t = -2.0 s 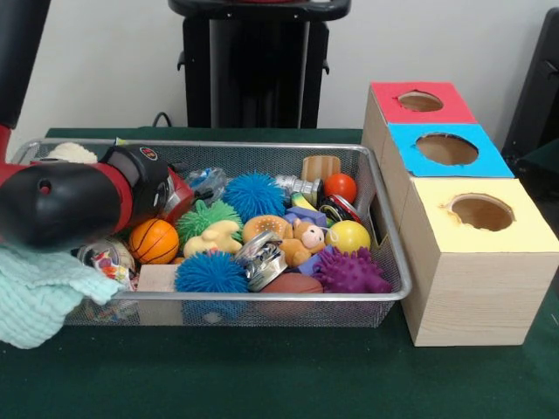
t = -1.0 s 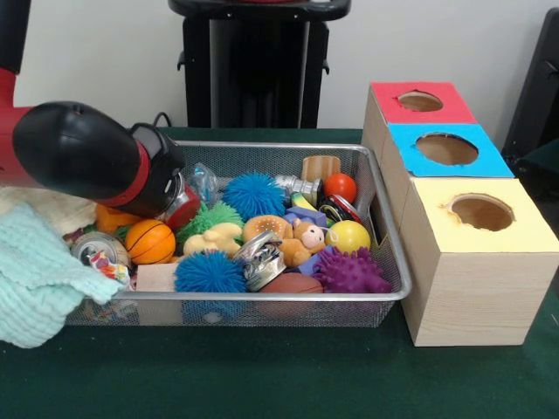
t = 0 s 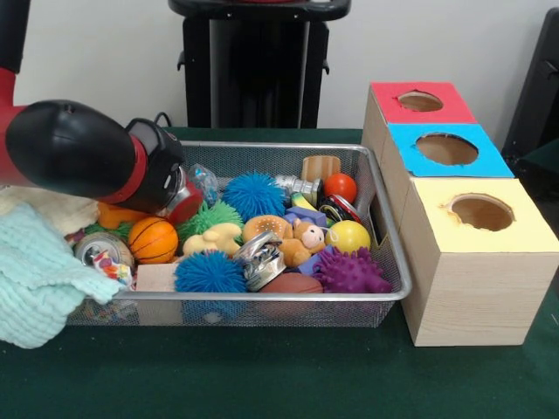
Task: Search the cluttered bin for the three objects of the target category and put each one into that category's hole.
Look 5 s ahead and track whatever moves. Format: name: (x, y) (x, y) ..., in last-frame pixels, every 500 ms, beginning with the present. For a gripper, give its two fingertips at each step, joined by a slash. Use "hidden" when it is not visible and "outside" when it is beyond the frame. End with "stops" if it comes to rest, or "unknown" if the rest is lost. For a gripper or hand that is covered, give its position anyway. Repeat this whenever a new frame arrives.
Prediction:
crumpled clear plastic bottle with blue label: (201, 184) (204, 183) (210, 183) (213, 181) (213, 182) (211, 186) (211, 185) (218, 178) (223, 173) (223, 175) (227, 181)
gripper: (205, 209)/(198, 202) (207, 187)/(200, 180) (210, 189)/(203, 182) (211, 209)/(205, 202) (207, 221)/(200, 214) (206, 221)/(190, 204) (206, 219)/(190, 202) (211, 193)/(194, 176) (215, 184)/(198, 166) (215, 183)/(198, 166) (232, 213)/(218, 196)

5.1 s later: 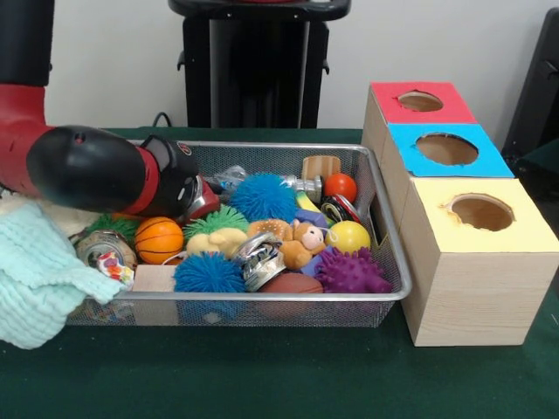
crumpled clear plastic bottle with blue label: (228, 182) (231, 181) (235, 176) (245, 154) (247, 155) (241, 155) (235, 133) (234, 133) (240, 145) (252, 131) (273, 111)
crushed silver can: (299, 188) (299, 188) (299, 186) (296, 173) (296, 175) (291, 175) (286, 180) stops
gripper: (234, 214)/(220, 196) (236, 214)/(223, 196) (238, 207)/(224, 189) (255, 175)/(240, 157) (258, 177)/(243, 159) (254, 175)/(239, 156) (253, 146)/(236, 128) (251, 155)/(235, 138) (256, 165)/(241, 148) (273, 150)/(257, 133) (295, 126)/(278, 111)

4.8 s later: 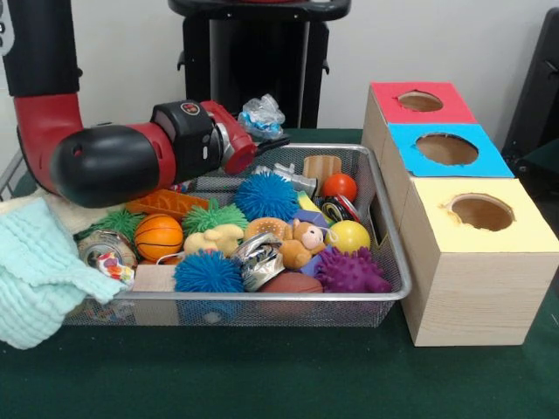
crumpled clear plastic bottle with blue label: (261, 118) (299, 101) (320, 120) (297, 124) (284, 123) (284, 129) (282, 142) (283, 141) (284, 137) (289, 128) (279, 102)
gripper: (281, 139)/(265, 123) (320, 121)/(304, 106) (342, 143)/(327, 127) (320, 147)/(308, 130) (306, 146)/(294, 129) (306, 148)/(295, 131) (303, 165)/(292, 147) (303, 164)/(292, 147) (305, 160)/(294, 143) (309, 150)/(298, 134) (305, 127)/(293, 110)

